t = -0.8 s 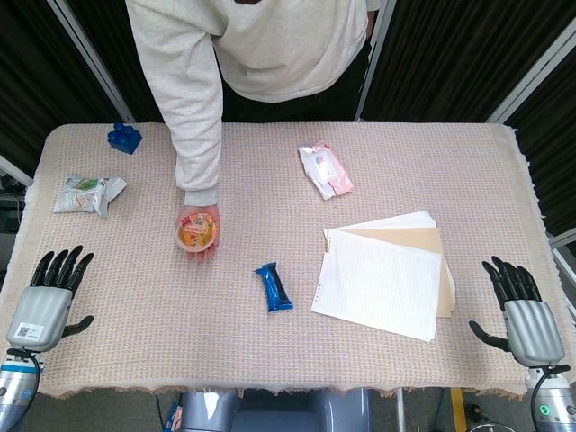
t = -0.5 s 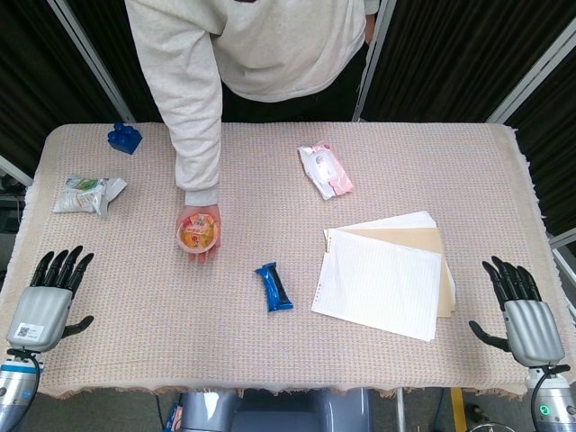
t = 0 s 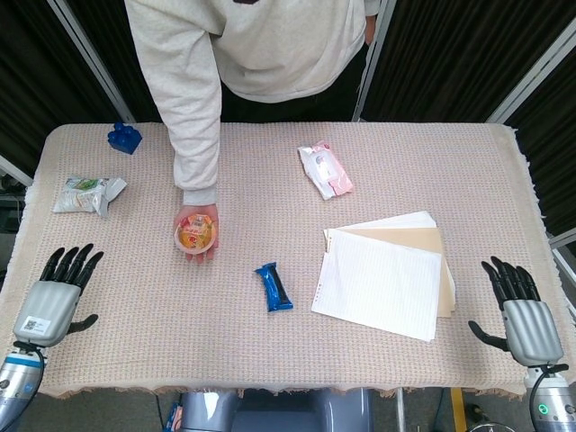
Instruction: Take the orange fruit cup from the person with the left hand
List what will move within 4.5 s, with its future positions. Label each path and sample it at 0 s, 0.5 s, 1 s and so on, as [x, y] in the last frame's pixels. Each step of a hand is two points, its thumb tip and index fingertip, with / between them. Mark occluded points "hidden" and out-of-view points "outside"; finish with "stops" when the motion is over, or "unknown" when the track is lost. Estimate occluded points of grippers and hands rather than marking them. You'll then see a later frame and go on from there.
orange fruit cup: [195, 233] [195, 234] [196, 235] [196, 237] hidden [203, 234] [174, 256] [166, 267] [159, 275] [159, 275]
left robot hand: [97, 316]/[103, 253] [134, 286]/[153, 226] [170, 263]/[201, 207] [191, 265]/[221, 212] [201, 263]/[224, 219] [212, 255]/[229, 222] [181, 275]/[193, 247] [168, 287]/[184, 254] [154, 298]/[173, 256] [140, 300]/[156, 241]
person's hand: [176, 241]/[189, 262] [176, 242]/[189, 263] [177, 242]/[188, 264] [177, 243]/[188, 265] [179, 242]/[191, 264] [187, 241]/[199, 267] [181, 239]/[196, 263] stops

